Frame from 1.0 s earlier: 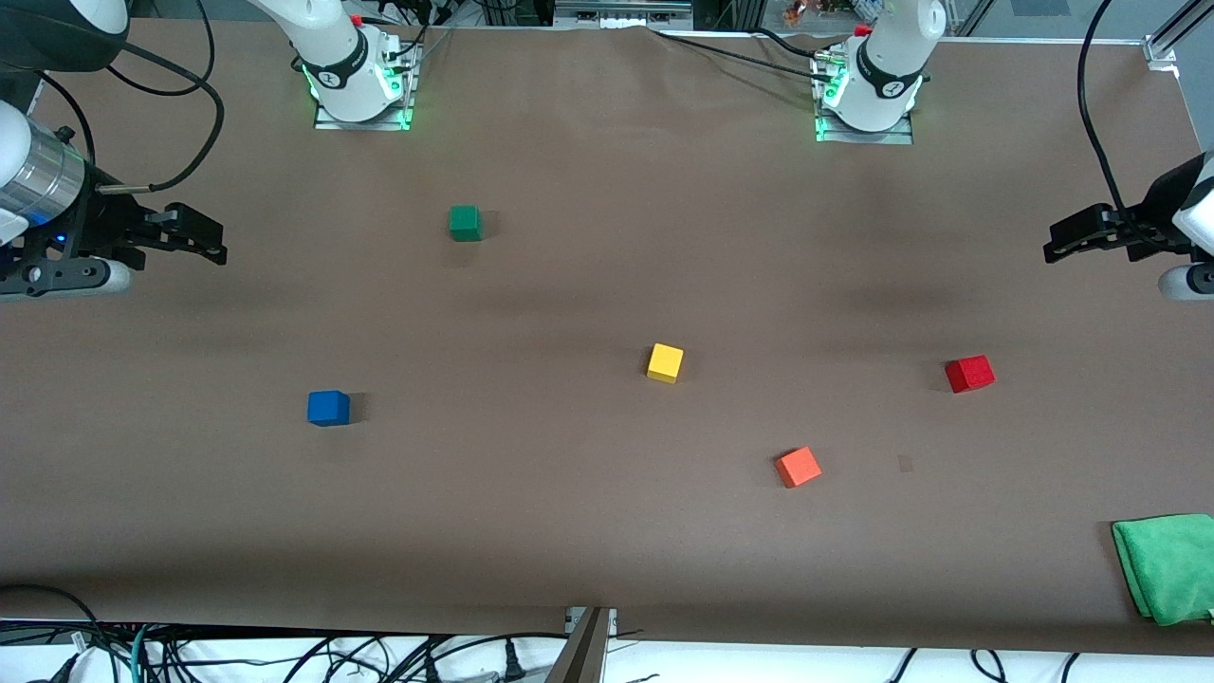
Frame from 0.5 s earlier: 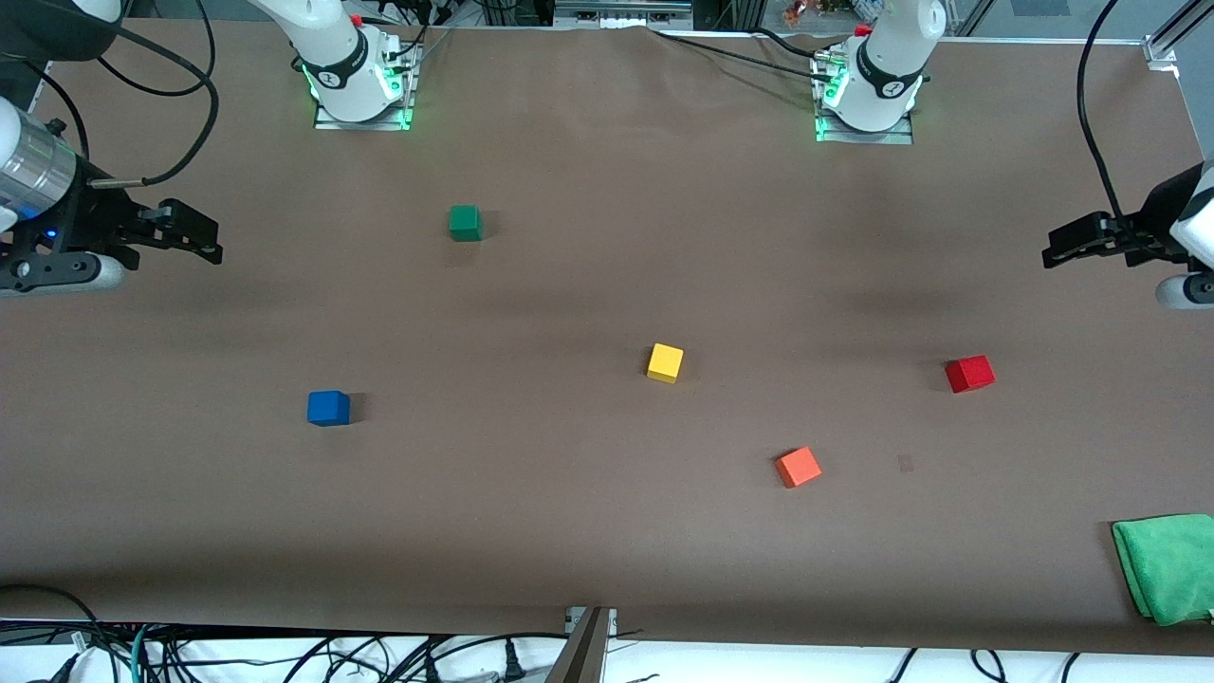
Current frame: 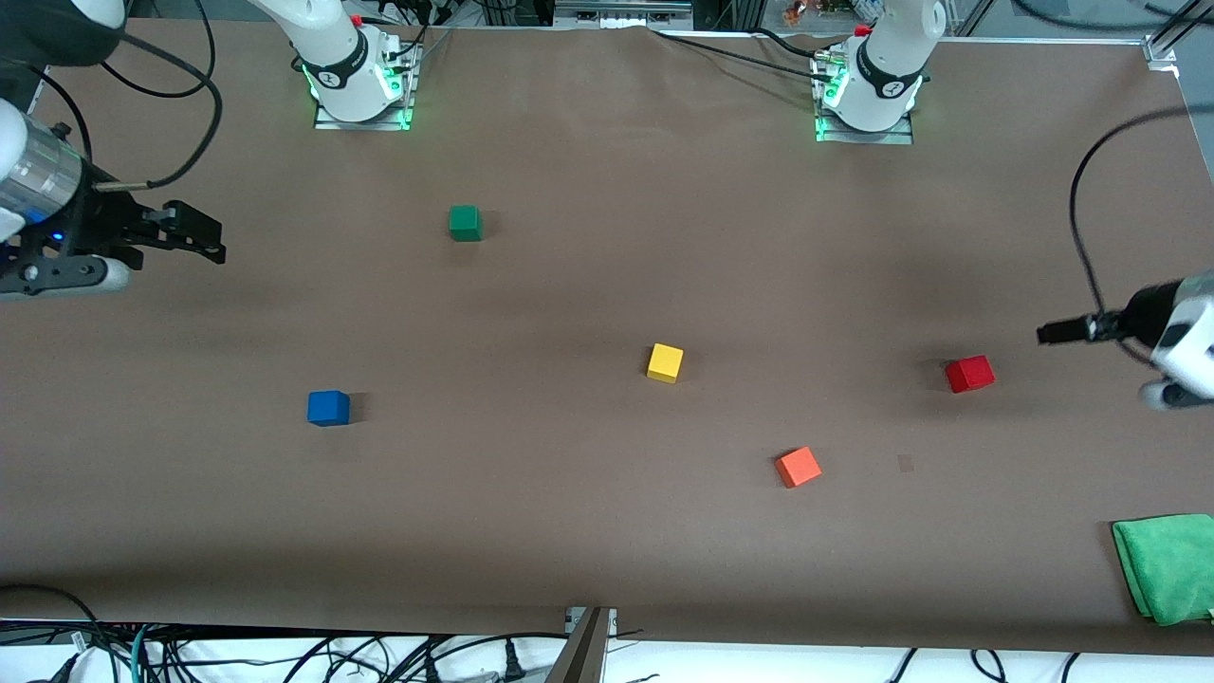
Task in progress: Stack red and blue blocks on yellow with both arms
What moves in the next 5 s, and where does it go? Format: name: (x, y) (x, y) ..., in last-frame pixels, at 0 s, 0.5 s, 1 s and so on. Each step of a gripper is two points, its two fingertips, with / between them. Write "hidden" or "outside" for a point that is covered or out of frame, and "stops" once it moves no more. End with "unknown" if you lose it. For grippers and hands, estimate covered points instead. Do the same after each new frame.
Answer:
red block: (969, 374) (969, 374) (969, 374) (966, 375) (956, 377) (856, 376) (738, 359) hidden hidden hidden hidden
blue block: (328, 408) (328, 408) (328, 408) (328, 408) (328, 408) (329, 406) (334, 401) (380, 381) (423, 372) (424, 374) (436, 373)
robot's left gripper: (1039, 339)/(1100, 331) (985, 394)/(1037, 386) (962, 385)/(1010, 376) (959, 381)/(993, 371) (953, 381)/(980, 374) (840, 379)/(872, 380) (728, 352)/(759, 358) (669, 350)/(699, 356) (653, 344)/(683, 351) (650, 347)/(680, 354) (644, 347)/(688, 357)
robot's right gripper: (145, 264)/(221, 258) (229, 336)/(291, 332) (284, 384)/(337, 380) (299, 398)/(350, 394) (303, 414)/(349, 407) (306, 420)/(347, 412) (317, 417)/(345, 410) (359, 394)/(391, 392) (399, 385)/(433, 387) stops

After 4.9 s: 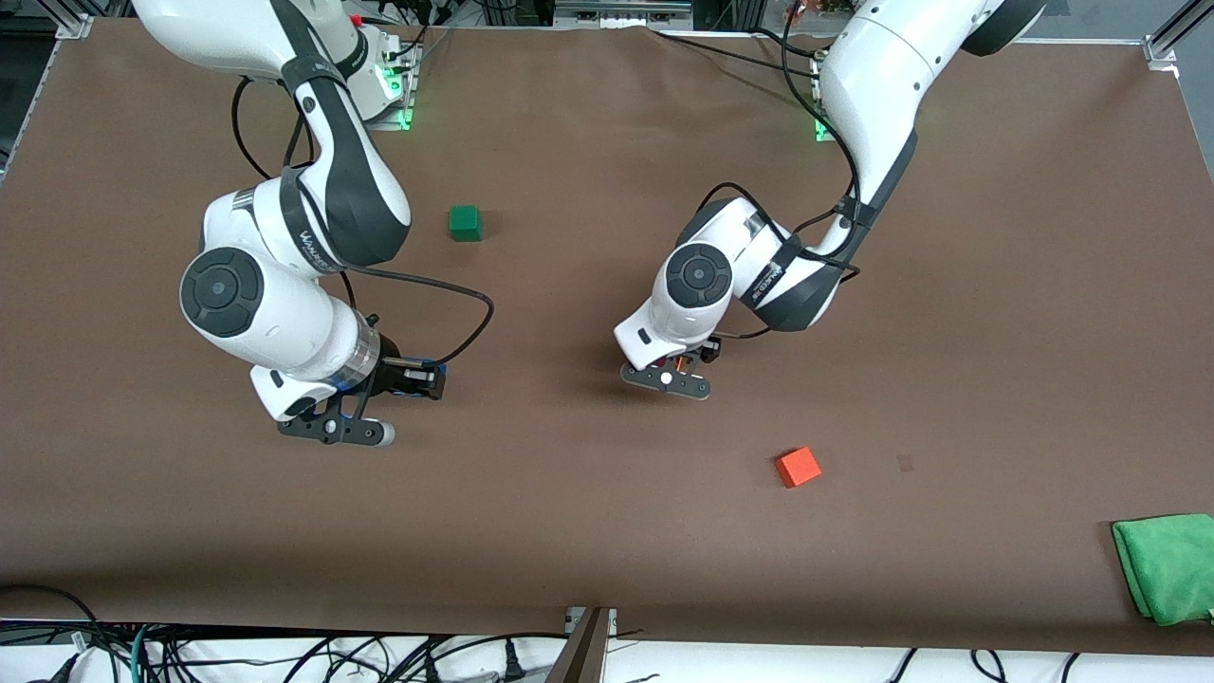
blue block: (425, 376) (482, 361) (518, 351) hidden hidden hidden hidden (666, 340) stops
robot's left gripper: (646, 347)/(685, 356) (673, 363)/(731, 371) (860, 379)/(931, 384) (1036, 305)/(1116, 306) (1047, 280)/(1125, 277) (1056, 281)/(1134, 277) stops
robot's right gripper: (399, 389)/(433, 393) (425, 381)/(459, 388) (534, 345)/(564, 359) (629, 336)/(657, 350) (640, 341)/(668, 355) (644, 343)/(673, 355) (646, 345)/(675, 356) (635, 339)/(685, 358) (578, 340)/(634, 362) (417, 331)/(483, 344) (262, 250)/(330, 251)

